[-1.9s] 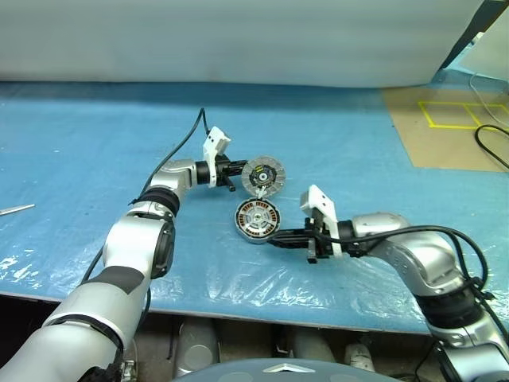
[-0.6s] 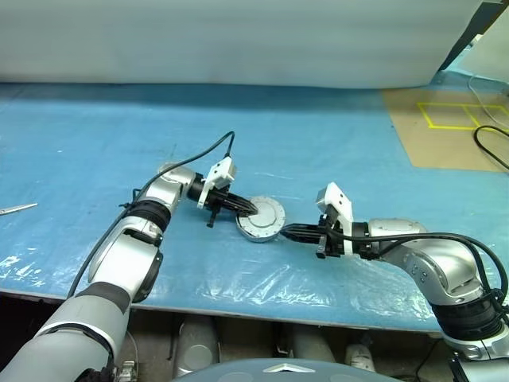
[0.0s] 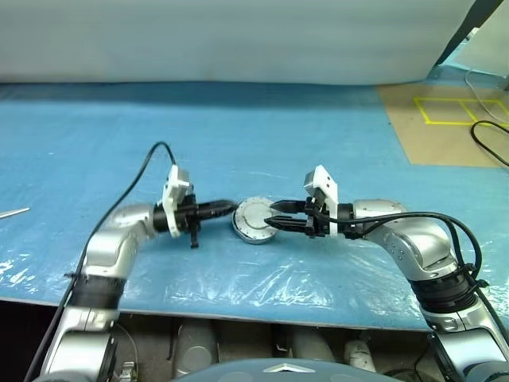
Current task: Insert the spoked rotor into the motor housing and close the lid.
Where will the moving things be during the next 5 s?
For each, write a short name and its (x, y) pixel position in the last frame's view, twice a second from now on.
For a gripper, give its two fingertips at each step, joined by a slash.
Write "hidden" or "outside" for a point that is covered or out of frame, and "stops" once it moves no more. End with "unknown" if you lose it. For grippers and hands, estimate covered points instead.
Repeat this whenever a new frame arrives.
round silver motor lid: (258, 218) (254, 217) (251, 217) (250, 219) (249, 221) (250, 219) (250, 218) (250, 220) (249, 219) (244, 219) (249, 221)
left gripper: (236, 204)/(238, 207) (220, 209)/(221, 213) (214, 224)/(216, 226) (213, 229)/(216, 232) (212, 235)/(213, 238) (212, 237)/(214, 240) (212, 238)/(215, 241) (215, 234)/(216, 236) stops
right gripper: (270, 206)/(264, 220) (257, 207)/(250, 235) (253, 200)/(247, 231) (251, 202)/(246, 227) (250, 205)/(247, 220) (250, 201)/(244, 230) (248, 201)/(241, 234) (247, 203)/(243, 229) (246, 202)/(241, 228) (242, 202)/(235, 227) (247, 205)/(241, 228)

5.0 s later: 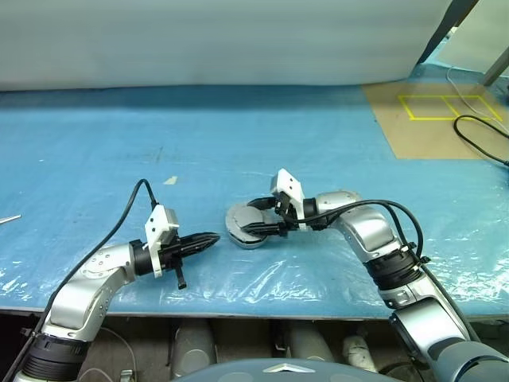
left gripper: (219, 234)/(220, 237) (219, 233)/(221, 236) (219, 231)/(221, 235) (222, 230)/(223, 233) (229, 223)/(231, 226) (234, 221)/(236, 224) (238, 222)/(240, 225) (239, 223)/(241, 226) (239, 225)/(241, 227) (238, 226)/(240, 229) (235, 222)/(238, 225)
right gripper: (247, 205)/(241, 228) (246, 206)/(241, 231) (245, 207)/(240, 233) (244, 208)/(240, 235) (245, 208)/(240, 234) (247, 207)/(241, 233) (256, 198)/(247, 226) (270, 205)/(260, 222) (268, 230)/(260, 231) (261, 230)/(256, 224) (262, 228)/(258, 221)

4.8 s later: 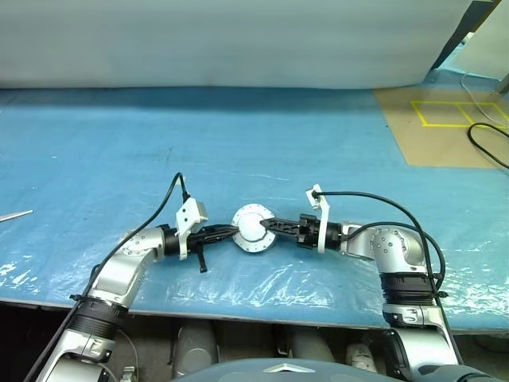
round silver motor housing: (254, 228) (251, 228) (247, 227) (242, 219) (236, 182) (231, 169) stops
round silver motor lid: (254, 228) (251, 226) (247, 225) (242, 217) (236, 180) (231, 166) stops
left gripper: (237, 227)/(239, 230) (232, 214)/(235, 217) (228, 202)/(230, 204) (214, 190)/(216, 193) (191, 182)/(192, 185) (192, 180)/(196, 187) (205, 173)/(212, 184) (226, 158)/(226, 171) (229, 158)/(227, 169) (230, 156)/(228, 167) (230, 154)/(229, 165)
right gripper: (263, 228)/(259, 222) (260, 227)/(256, 220) (256, 226)/(252, 218) (253, 218)/(249, 209) (249, 182)/(246, 173) (245, 167)/(241, 158) (241, 163)/(238, 154) (240, 164)/(237, 156) (240, 166)/(236, 158) (241, 165)/(237, 156) (239, 167)/(233, 153)

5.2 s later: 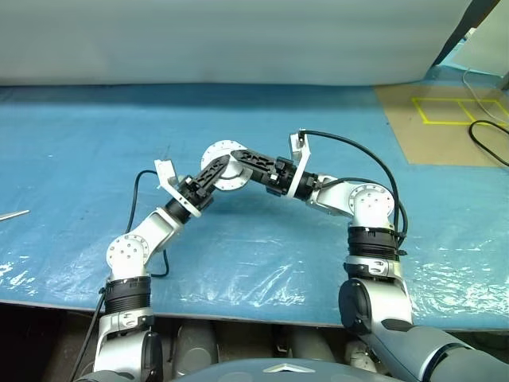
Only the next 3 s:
round silver motor housing: (227, 166) (177, 144) (142, 155) (133, 176) (121, 177) stops
round silver motor lid: (227, 165) (177, 143) (142, 153) (133, 173) (120, 174) stops
left gripper: (230, 154)/(228, 165) (179, 132)/(179, 143) (145, 143)/(146, 154) (136, 163)/(138, 173) (107, 169)/(110, 178) (125, 176)/(131, 185) (209, 179)/(225, 194)
right gripper: (238, 169)/(231, 153) (251, 164)/(247, 156) (282, 154)/(280, 150) (274, 162)/(272, 158) (265, 167)/(262, 163) (271, 170)/(262, 171) (292, 168)/(271, 184)

